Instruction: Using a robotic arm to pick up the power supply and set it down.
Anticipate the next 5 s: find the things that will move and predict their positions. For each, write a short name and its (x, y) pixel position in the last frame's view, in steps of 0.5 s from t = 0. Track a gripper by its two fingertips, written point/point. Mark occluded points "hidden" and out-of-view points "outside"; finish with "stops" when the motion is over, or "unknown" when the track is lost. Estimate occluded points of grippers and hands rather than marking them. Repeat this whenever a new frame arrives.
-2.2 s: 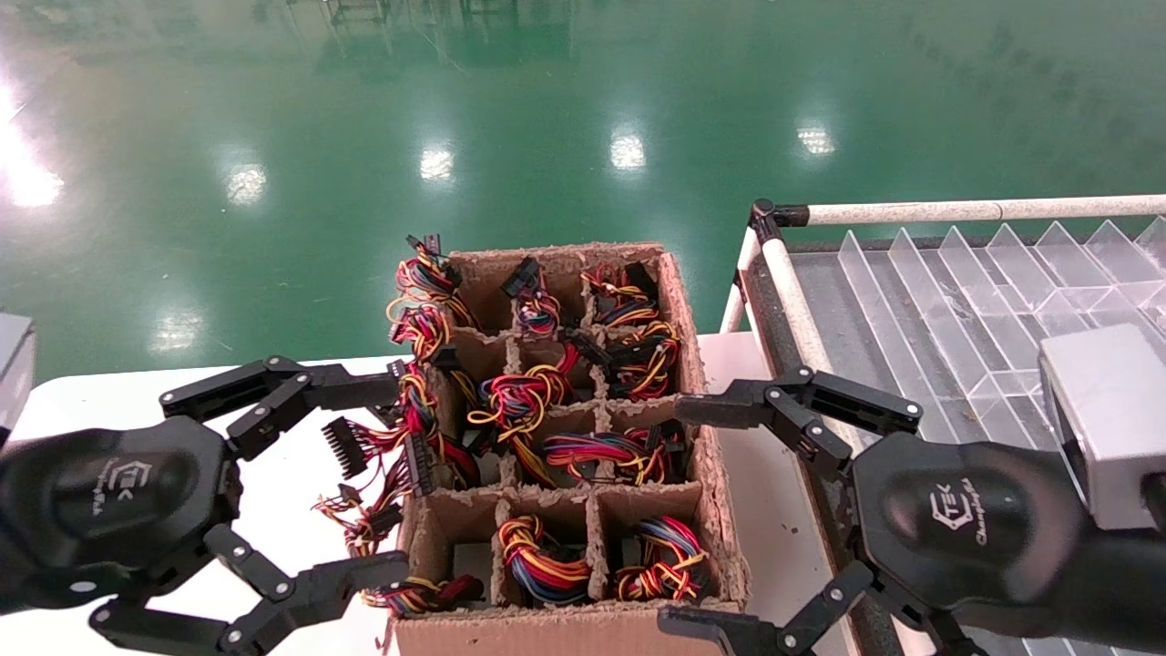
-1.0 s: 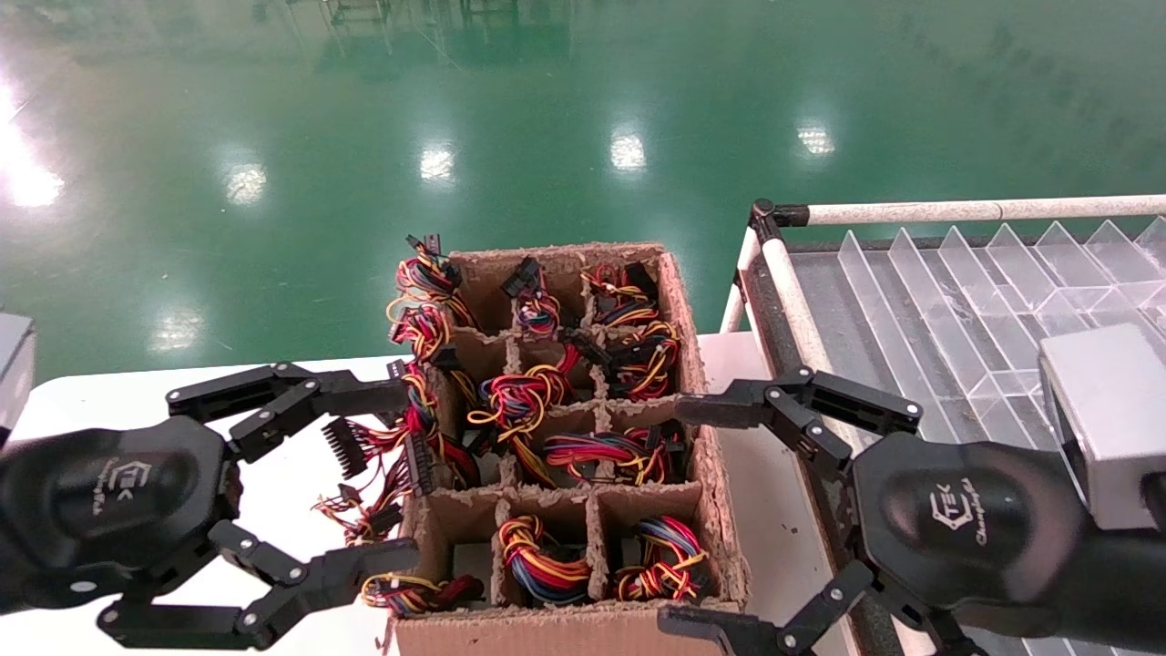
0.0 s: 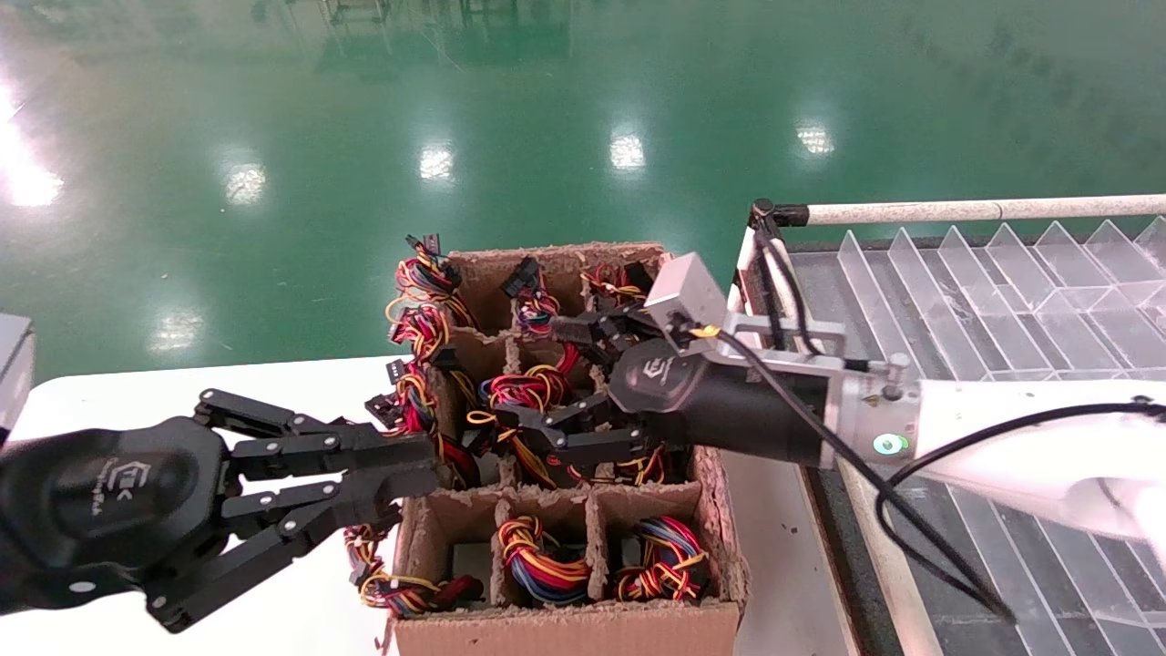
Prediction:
grey power supply with coloured cables: (543, 448) (543, 448) (543, 448) (542, 448) (542, 432) (556, 342) (656, 225) (824, 202) (871, 219) (857, 203) (828, 199)
robot's right gripper: (524, 419)/(563, 347) (499, 459)/(534, 390) (501, 453)/(525, 405) (500, 432)/(511, 414) (511, 381)/(516, 373) (565, 189)/(570, 180) outside (906, 21)/(912, 13) (929, 69)/(935, 62) (917, 52)/(923, 47) (860, 72)/(866, 68)

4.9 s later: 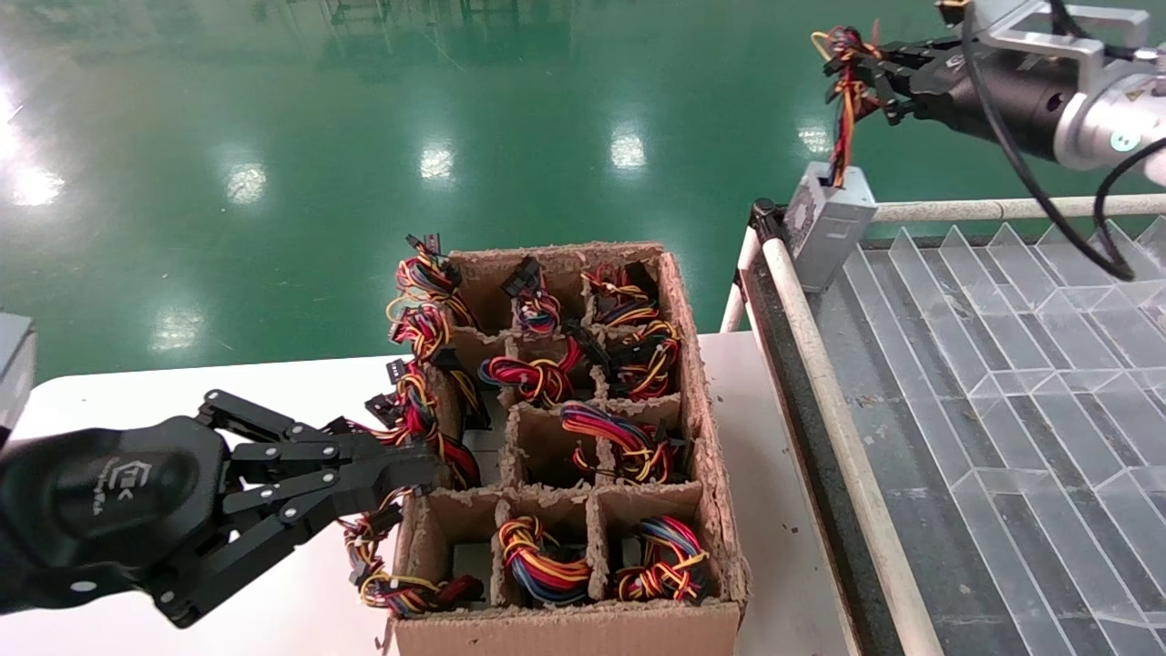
robot's left gripper: (435, 467)/(434, 459) (435, 467)/(434, 459) (435, 467)/(434, 459) (435, 467)/(434, 459) (435, 468)/(434, 459) (434, 483)/(432, 445) (425, 521)/(420, 415) (409, 554)/(403, 394) (403, 562)/(398, 389) stops
robot's right gripper: (871, 64)/(876, 60) (840, 94)/(845, 89) (840, 87)/(854, 74) (822, 91)/(859, 56) (793, 131)/(846, 79) (758, 206)/(808, 139) (717, 360)/(750, 262) (696, 611)/(702, 443) (696, 620)/(701, 449) (696, 602)/(703, 437) (696, 597)/(703, 434)

